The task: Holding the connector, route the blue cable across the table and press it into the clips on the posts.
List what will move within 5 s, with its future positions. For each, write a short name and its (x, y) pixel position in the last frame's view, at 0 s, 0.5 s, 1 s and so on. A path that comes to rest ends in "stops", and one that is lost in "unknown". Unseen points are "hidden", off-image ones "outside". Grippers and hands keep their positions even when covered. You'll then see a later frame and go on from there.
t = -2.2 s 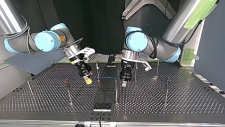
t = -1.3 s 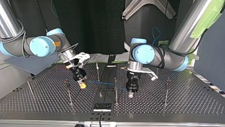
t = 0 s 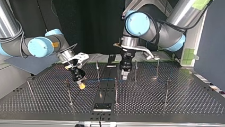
blue cable: (141, 71) (141, 71) (141, 71) (141, 72) (141, 72) (141, 73) (141, 72) (140, 71) (139, 70) (138, 69) (136, 69)
robot's left gripper: (123, 76) (111, 68) (109, 74) (107, 81) (102, 85) (103, 86) (105, 86) (107, 84) (106, 74) (109, 67) (111, 59)
robot's right gripper: (85, 84) (85, 84) (84, 84) (84, 84) (84, 84) (84, 84) (84, 84) (84, 83) (86, 76) (89, 67) (85, 63)

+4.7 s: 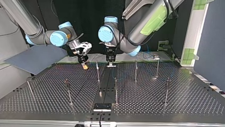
blue cable: (137, 69) (136, 69) (135, 69) (134, 69) (133, 70) (133, 70) (133, 70) (132, 71) (132, 71) (131, 70) (130, 70)
robot's left gripper: (110, 65) (110, 58) (105, 60) (104, 60) (103, 64) (104, 68) (105, 72) (104, 75) (102, 72) (104, 67) (97, 56)
robot's right gripper: (87, 65) (85, 63) (88, 62) (83, 62) (82, 63) (81, 64) (81, 66) (79, 68) (79, 67) (75, 66) (73, 66)

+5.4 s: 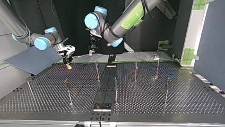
robot's left gripper: (91, 53) (93, 57) (92, 62) (86, 63) (88, 60) (88, 60) (88, 62) (88, 67) (88, 67) (88, 67) (83, 68)
robot's right gripper: (72, 66) (72, 66) (72, 66) (72, 66) (72, 66) (73, 66) (73, 66) (73, 66) (73, 66) (72, 66) (68, 71)

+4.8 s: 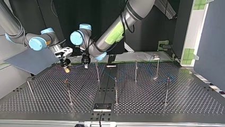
blue cable: (127, 71) (125, 72) (119, 72) (118, 72) (117, 72) (116, 73) (114, 74) (114, 74) stops
robot's left gripper: (85, 67) (80, 68) (83, 67) (83, 70) (80, 72) (78, 77) (80, 82) (79, 86) (76, 87) (79, 89) (80, 92)
robot's right gripper: (70, 69) (66, 70) (61, 72) (59, 74) (55, 77) (51, 79) (50, 81) (49, 82) (45, 82) stops

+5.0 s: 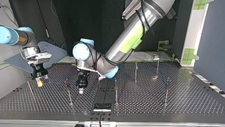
robot's left gripper: (80, 92) (78, 90) (77, 84) (75, 77) (66, 67) (69, 70) (71, 69) (75, 65) (84, 64) (89, 57) (97, 51)

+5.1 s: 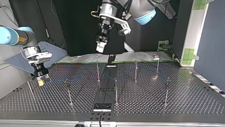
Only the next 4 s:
robot's left gripper: (98, 50) (104, 44) (111, 36) (112, 35) stops

